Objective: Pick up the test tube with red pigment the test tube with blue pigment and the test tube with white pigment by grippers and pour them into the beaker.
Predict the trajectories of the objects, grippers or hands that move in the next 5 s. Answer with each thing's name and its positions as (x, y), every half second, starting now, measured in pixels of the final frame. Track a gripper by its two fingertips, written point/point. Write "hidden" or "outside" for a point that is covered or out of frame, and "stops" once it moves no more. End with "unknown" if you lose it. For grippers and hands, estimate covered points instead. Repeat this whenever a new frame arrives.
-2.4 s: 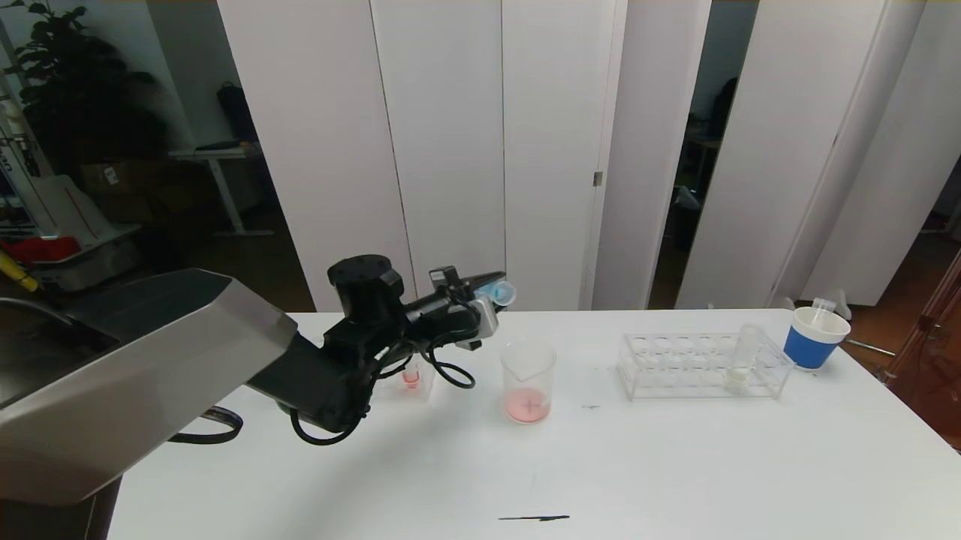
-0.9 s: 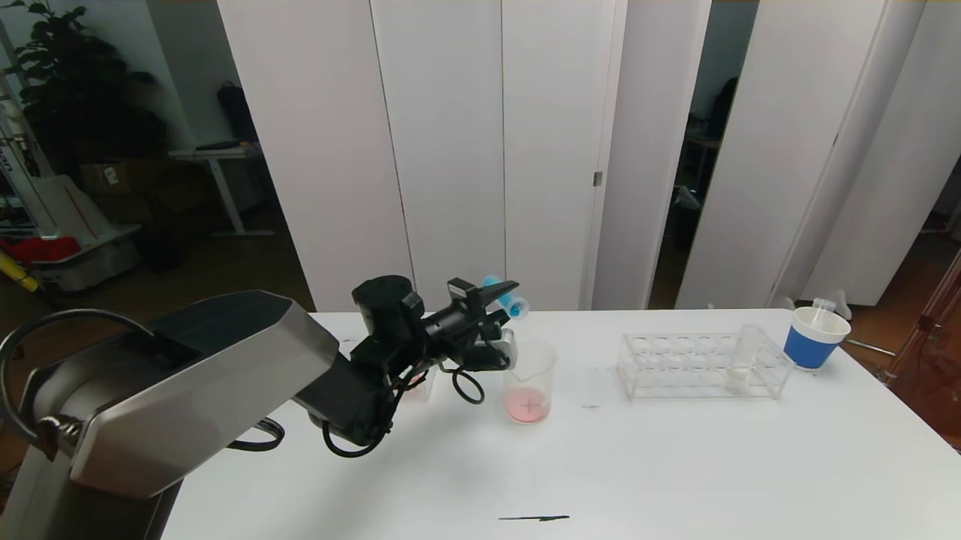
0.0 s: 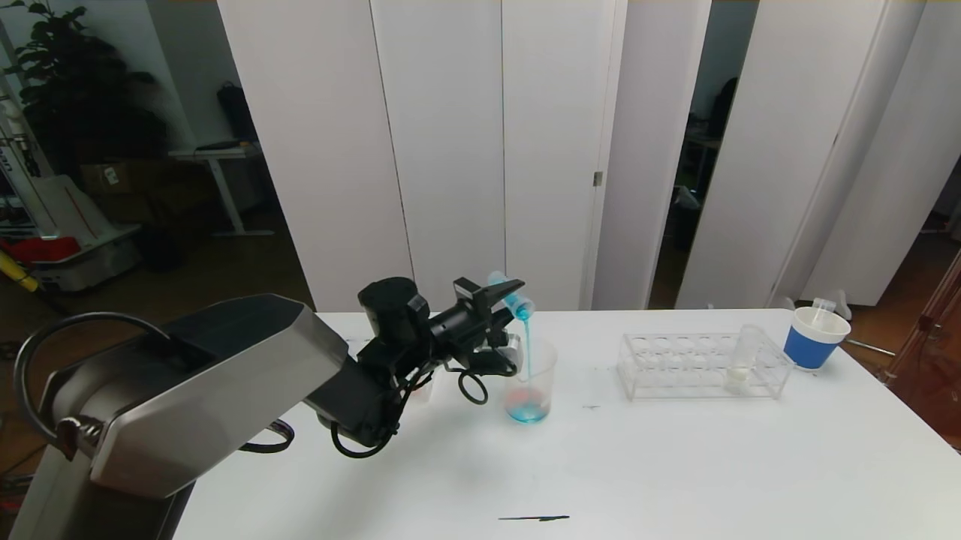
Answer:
test tube with blue pigment: (510, 295) (510, 293) (510, 291) (510, 289) (508, 286) (505, 284) (488, 276) (470, 267) (455, 259) (438, 250) (358, 227)
black robot gripper: (526, 282)/(515, 314) (526, 280)/(515, 311) (526, 278)/(515, 309) (525, 276)/(515, 307) (523, 273)/(512, 305) (521, 270)/(509, 303) (495, 261)/(500, 290) (467, 251)/(490, 276) (443, 248)/(476, 255) (422, 241)/(456, 243) (343, 217)/(377, 217)

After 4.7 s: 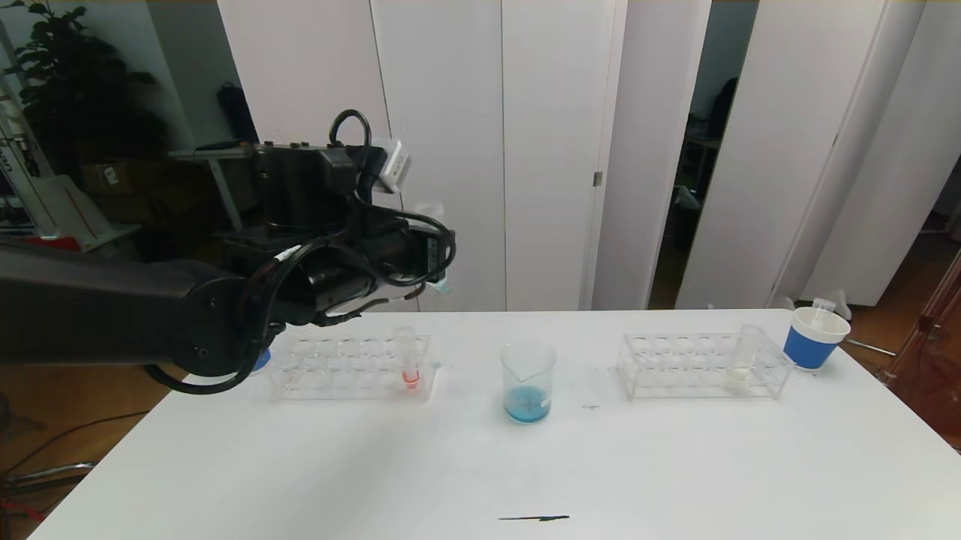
test tube with blue pigment: (432, 247) (321, 218) (283, 237) (263, 269) (243, 302) (240, 318) (239, 330) (236, 335) stops
black robot gripper: (416, 239)/(449, 240) (307, 206)/(341, 206) (269, 225)/(302, 225) (249, 257)/(280, 257) (229, 290)/(258, 290) (232, 303)/(263, 303) (234, 309)/(271, 309) (223, 301)/(277, 301) (213, 285)/(279, 285) (189, 256)/(256, 254) (104, 266)/(170, 261)

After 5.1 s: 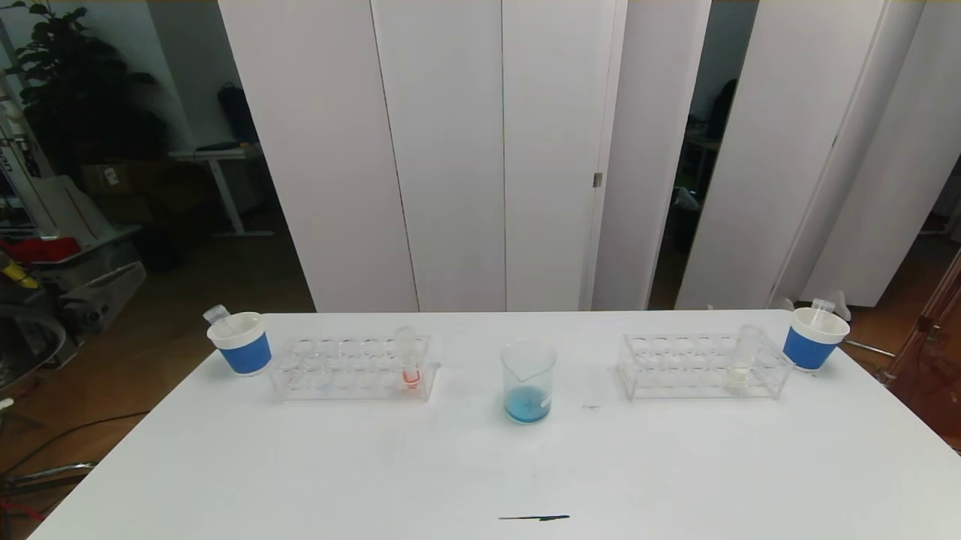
black robot gripper: (78, 272)/(143, 266) (0, 438)/(49, 426) outside outside outside outside outside outside outside outside (39, 289)/(133, 282)

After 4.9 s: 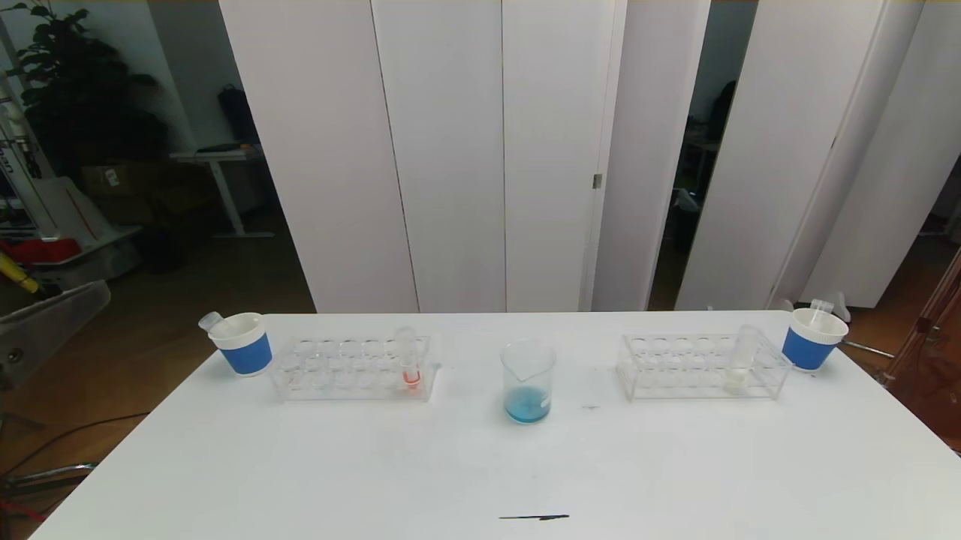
black robot gripper: (15, 294)/(108, 285) (189, 265)/(284, 271) (281, 324)/(363, 326) (307, 337)/(385, 338) (333, 351)/(407, 351) (358, 358)/(427, 358) (374, 341)/(438, 340) (376, 336)/(432, 334) (382, 336)/(425, 334) (388, 336)/(418, 334) (390, 336)/(416, 334)

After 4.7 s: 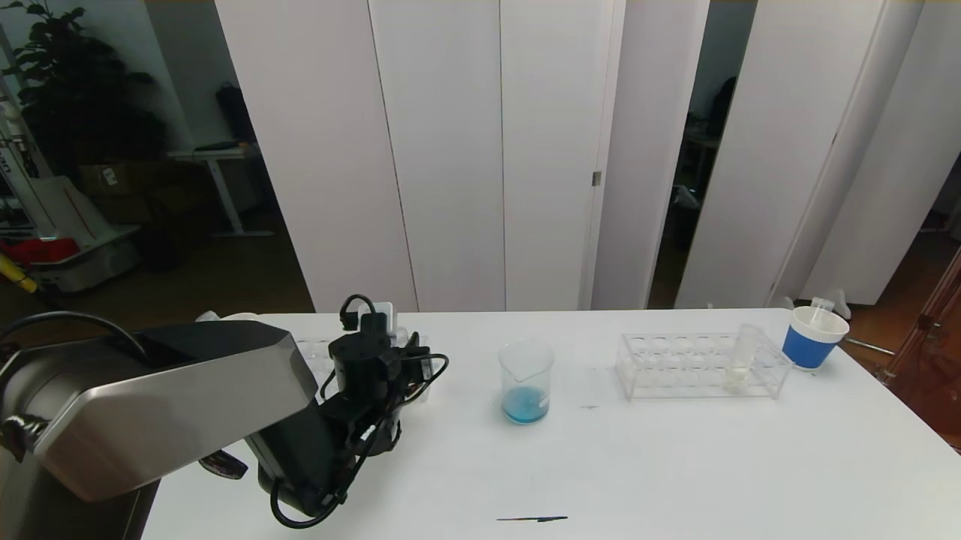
test tube with red pigment: (405, 361) (405, 361) (405, 357) (409, 332) (417, 303) (466, 272) (492, 277) (511, 286) (510, 291) (502, 306) (502, 304)
black robot gripper: (390, 336)/(416, 334) (390, 336)/(416, 334) (390, 330)/(416, 327) (396, 306)/(425, 303) (405, 278)/(437, 275) (452, 247)/(491, 248) (488, 254)/(517, 270) (526, 268)/(539, 294) (529, 272)/(538, 299) (522, 287)/(528, 313) (523, 287)/(527, 311)

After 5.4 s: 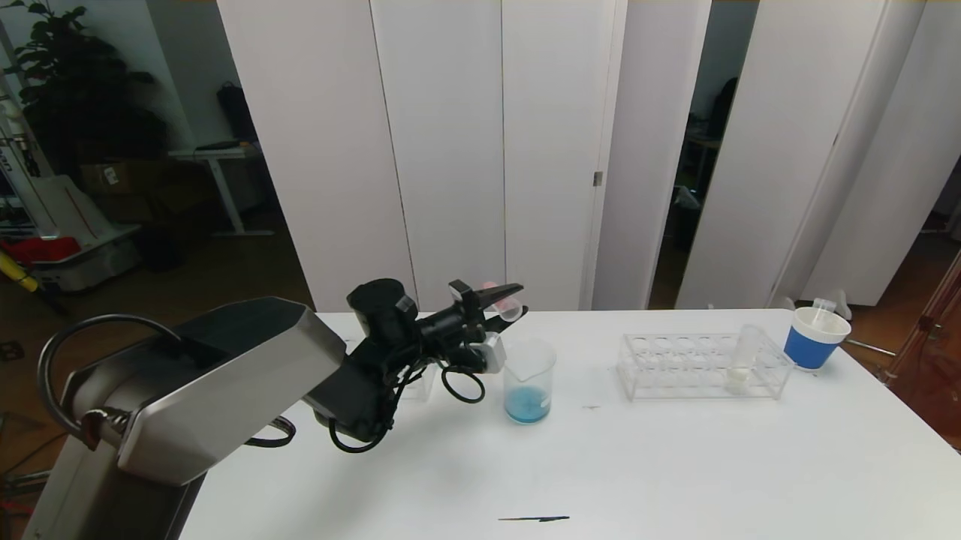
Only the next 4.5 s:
test tube with red pigment: (502, 301) (502, 294) (503, 295) (504, 295) (506, 296) (506, 293) (507, 291) (507, 290) (503, 286) (495, 276)
black robot gripper: (524, 287)/(527, 309) (526, 279)/(529, 300) (526, 280)/(529, 301) (528, 283)/(530, 303) (530, 285)/(532, 304) (530, 281)/(533, 300) (531, 280)/(533, 299) (531, 279)/(533, 299) (527, 275)/(529, 294) (518, 262)/(522, 282)

